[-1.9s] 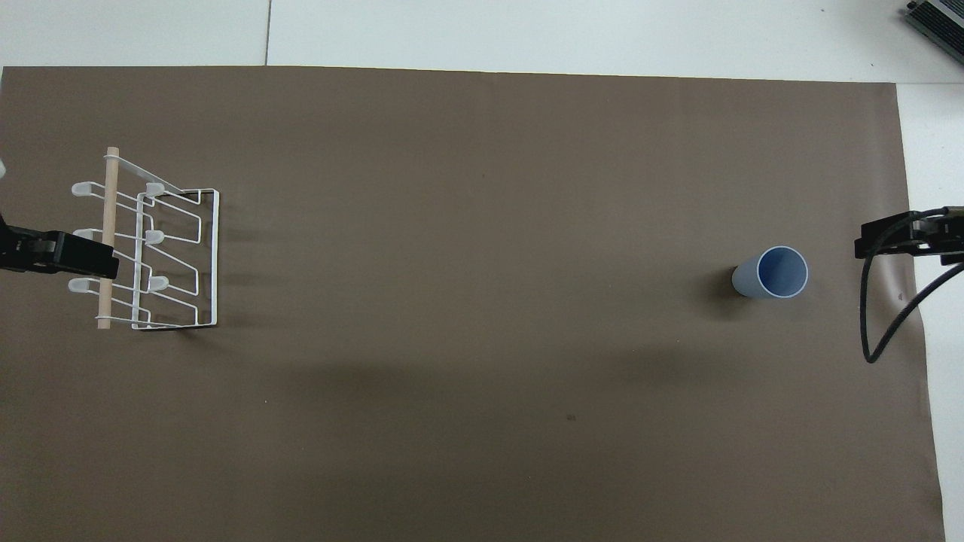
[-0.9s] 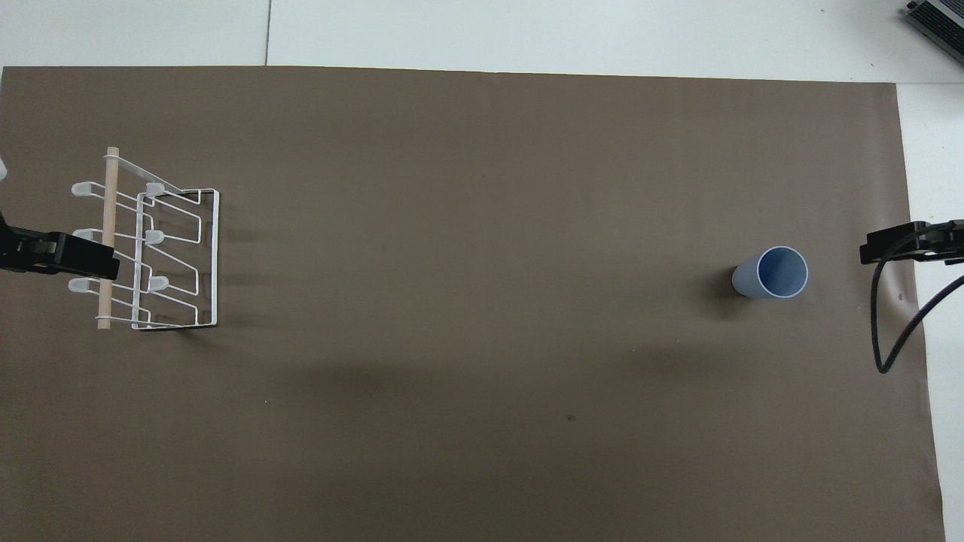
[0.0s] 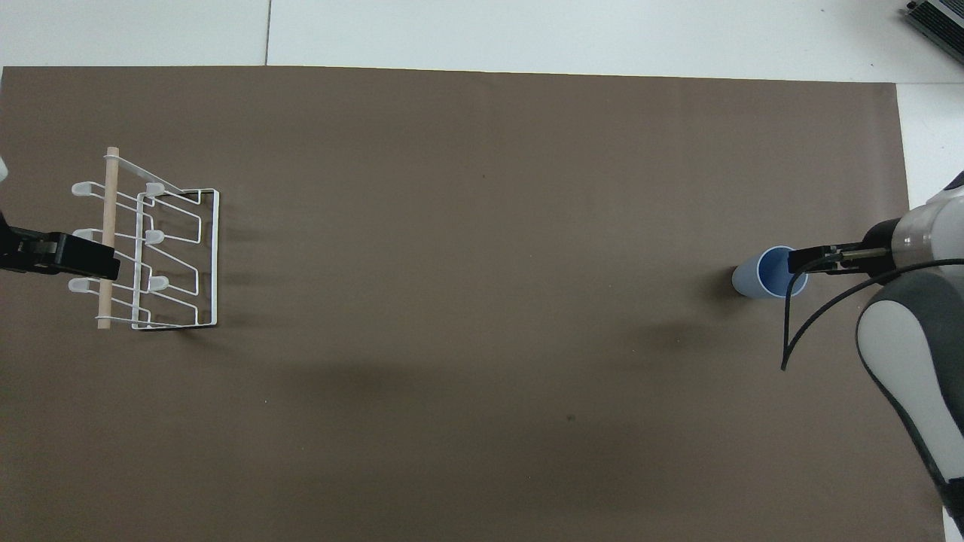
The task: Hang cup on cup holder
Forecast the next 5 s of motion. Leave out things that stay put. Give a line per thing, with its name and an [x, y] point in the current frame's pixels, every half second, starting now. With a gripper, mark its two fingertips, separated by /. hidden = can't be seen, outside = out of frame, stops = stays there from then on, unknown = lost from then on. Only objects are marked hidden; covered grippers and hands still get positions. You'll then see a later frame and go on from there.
blue cup: [771, 274] [771, 274] [771, 274] [771, 274] [768, 278] [764, 279] [754, 275] [712, 262] [666, 246] [595, 237] [526, 236]
robot's left gripper: [106, 267]/[19, 260] [108, 268]/[21, 262] [109, 270]/[22, 263] [111, 271]/[24, 264] [111, 271]/[25, 264] [111, 271]/[25, 264] [112, 271]/[25, 265] [112, 271]/[27, 266] [120, 246]/[55, 280] [161, 214]/[121, 285] [229, 199]/[215, 284]
robot's right gripper: [859, 261]/[793, 263] [805, 270]/[746, 274] [787, 269]/[730, 273] [780, 277]/[727, 282] [754, 280]/[745, 280] [751, 282]/[748, 282] [737, 280]/[735, 280] [704, 267]/[702, 267] [665, 249]/[664, 250] [603, 236]/[602, 236] [532, 237]/[531, 237]

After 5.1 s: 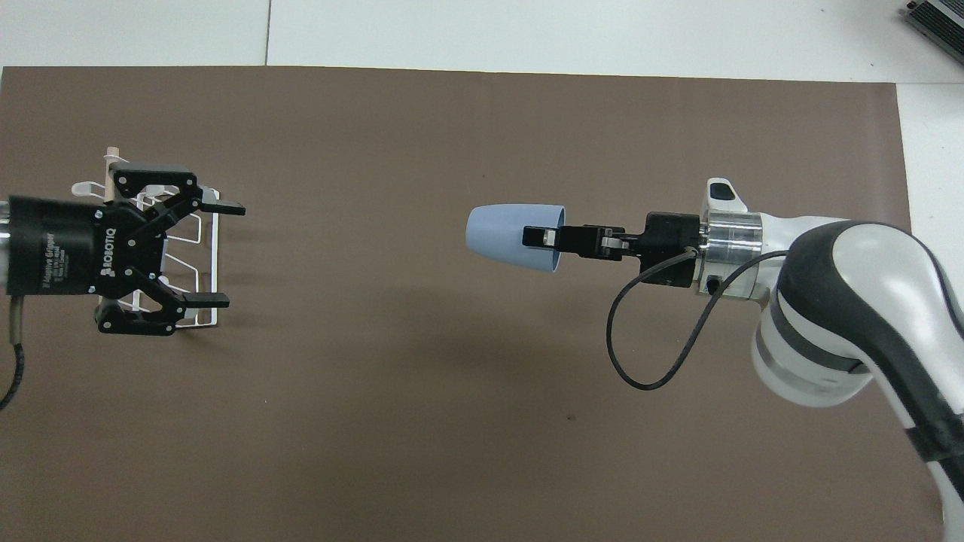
blue cup: [517, 236] [429, 242] [394, 246] [382, 245] [374, 247] [374, 247] [374, 247] [377, 247] [376, 246] [347, 244] [284, 240]
robot's left gripper: [241, 212]/[225, 295] [331, 230]/[321, 311] [350, 221]/[343, 302] [344, 201]/[345, 284] [333, 195]/[336, 278] [357, 205]/[348, 283] [360, 206]/[343, 280] [375, 207]/[360, 264] [374, 207]/[360, 264] [352, 203]/[335, 257] [286, 201]/[252, 247]
robot's right gripper: [520, 235]/[519, 235] [431, 242]/[429, 241] [400, 245]/[398, 244] [386, 244]/[385, 243] [377, 248]/[376, 247] [377, 247]/[376, 246] [377, 247]/[376, 247] [381, 245]/[379, 245] [387, 241]/[380, 238] [408, 239]/[374, 223] [432, 227]/[386, 226]

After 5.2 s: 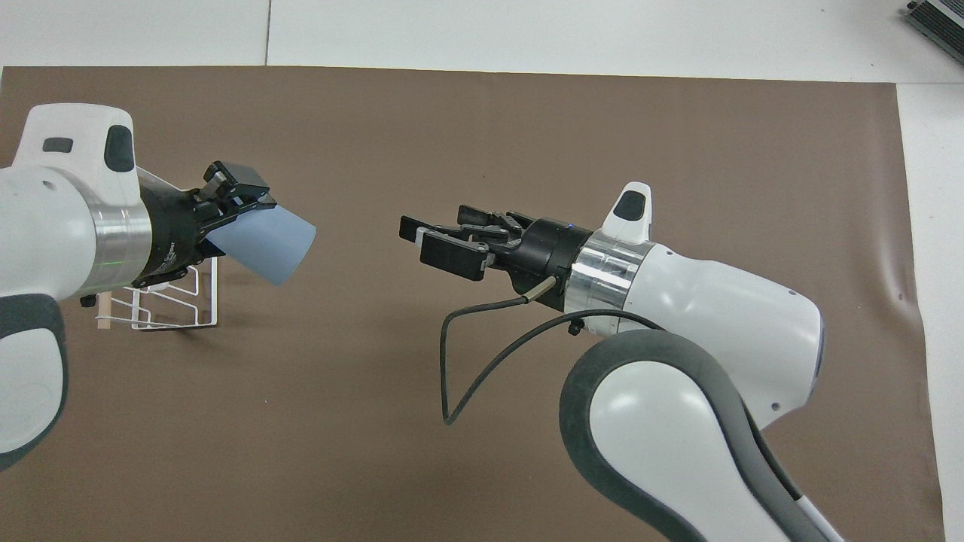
blue cup: [258, 238] [175, 197] [125, 162] [133, 162] [146, 178] [158, 194] [162, 201] [177, 203] stops
robot's left gripper: [263, 198]/[220, 240] [183, 172]/[126, 205] [124, 129]/[65, 152] [127, 123]/[68, 143] [144, 142]/[88, 158] [157, 156]/[102, 171] [156, 163]/[101, 178] [156, 151]/[86, 171] [157, 140]/[85, 164] [125, 182]/[39, 192] [118, 213]/[30, 215]
robot's right gripper: [459, 211]/[406, 224] [541, 207]/[488, 241] [664, 216]/[607, 249] [796, 214]/[728, 230] [884, 238]/[812, 241] [903, 257]/[830, 256] [913, 255]/[840, 250] [938, 227]/[858, 224] [951, 221]/[869, 217] outside/[882, 217] outside/[880, 218]

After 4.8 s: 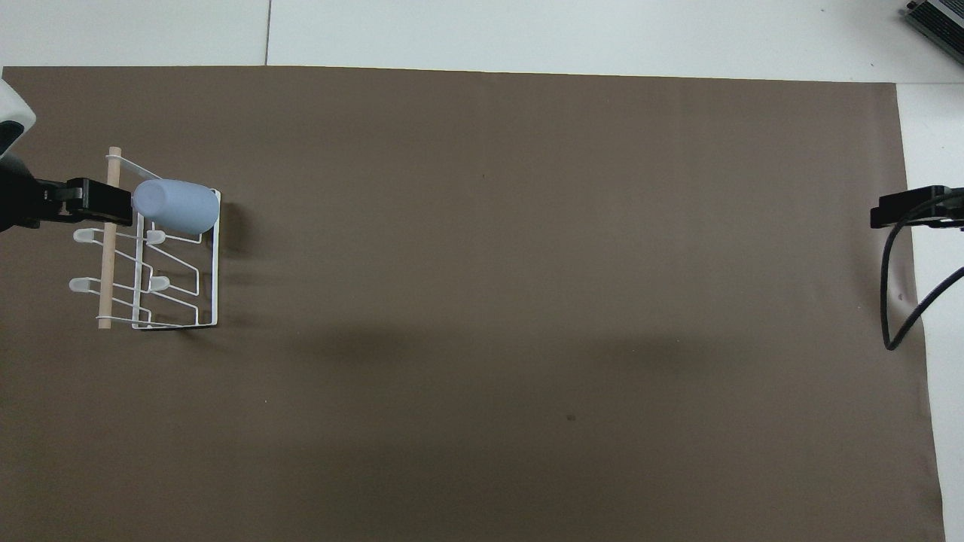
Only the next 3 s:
robot's left gripper: [120, 213]/[30, 215] [113, 229]/[26, 232] [107, 236]/[17, 234] [87, 244]/outside [90, 255]/[1, 254] [97, 254]/[10, 253] [105, 256]/[18, 252]

